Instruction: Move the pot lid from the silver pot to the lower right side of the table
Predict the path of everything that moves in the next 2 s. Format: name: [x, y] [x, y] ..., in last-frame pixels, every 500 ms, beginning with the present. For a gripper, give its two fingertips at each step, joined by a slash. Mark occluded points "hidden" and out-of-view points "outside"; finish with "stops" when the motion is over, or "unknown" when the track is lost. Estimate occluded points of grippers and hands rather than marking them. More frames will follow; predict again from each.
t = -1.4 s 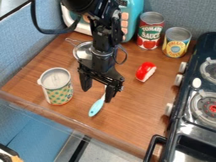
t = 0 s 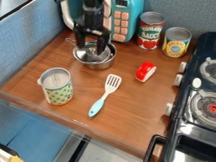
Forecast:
silver pot lid: [92, 52] [92, 52] [92, 52] [95, 59] [118, 87]
black robot gripper: [81, 49]/[99, 55] [83, 51]/[98, 56] [89, 53]/[95, 54] [91, 61]/[98, 62] [113, 88]/[120, 90]

